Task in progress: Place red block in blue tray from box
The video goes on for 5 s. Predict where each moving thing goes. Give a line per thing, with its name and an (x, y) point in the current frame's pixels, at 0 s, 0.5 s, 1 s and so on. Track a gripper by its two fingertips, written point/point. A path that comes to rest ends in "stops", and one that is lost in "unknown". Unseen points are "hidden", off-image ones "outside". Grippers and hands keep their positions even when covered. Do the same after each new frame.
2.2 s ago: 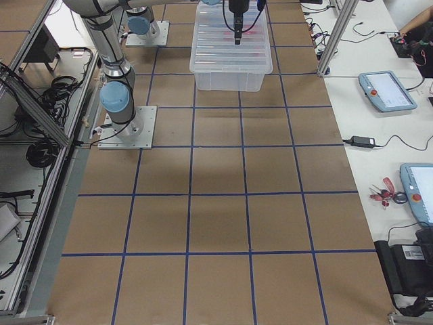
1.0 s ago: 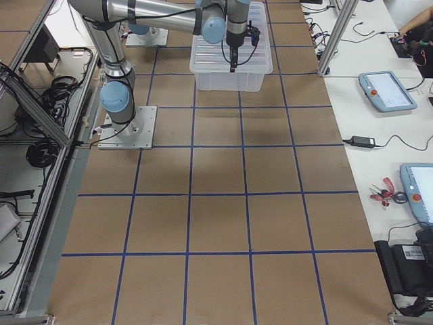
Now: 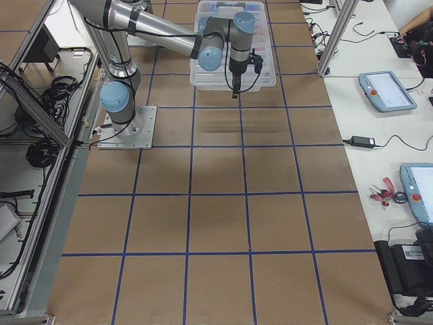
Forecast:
clear plastic box lid: (233, 49) (233, 53) (233, 57) (233, 61) stops
black robot gripper: (235, 98)/(235, 95) (235, 102)/(235, 99) (236, 106)/(236, 103) (237, 110)/(237, 107) (238, 97)/(238, 94) (239, 83)/(239, 80) (239, 70)/(239, 67) (238, 60)/(238, 58) (237, 56)/(237, 53) stops

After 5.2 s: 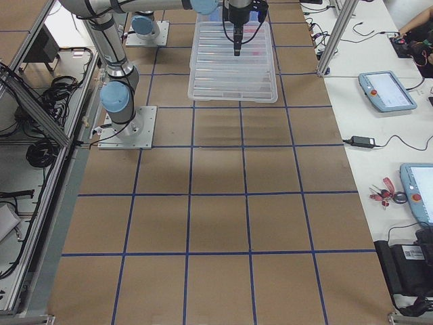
clear plastic box lid: (233, 62) (233, 62) (233, 62) (233, 62) (233, 62) (233, 62) (233, 62) (233, 62) (233, 62) (233, 56) (234, 51)
black robot gripper: (237, 56)/(237, 53) (237, 56)/(237, 54) (237, 56)/(237, 54) (237, 66)/(237, 63) (237, 77)/(237, 75) (237, 89)/(237, 86) (235, 103)/(235, 100) (232, 116)/(232, 113) (229, 129)/(229, 126) (232, 120)/(232, 117) (234, 110)/(234, 107)

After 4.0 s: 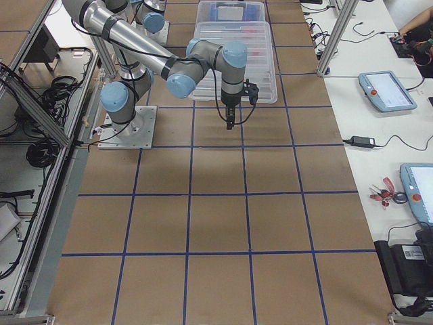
clear plastic box lid: (233, 62) (233, 56) (234, 51) (235, 46) (237, 40) stops
black robot gripper: (229, 129)/(229, 126) (232, 120)/(232, 117) (234, 110)/(234, 107) (236, 101)/(236, 98) (241, 92)/(241, 90) (244, 89)/(244, 87) (246, 83)/(246, 80) (247, 62)/(247, 60) (244, 54)/(244, 52) (242, 51)/(242, 49) (242, 51)/(242, 49)

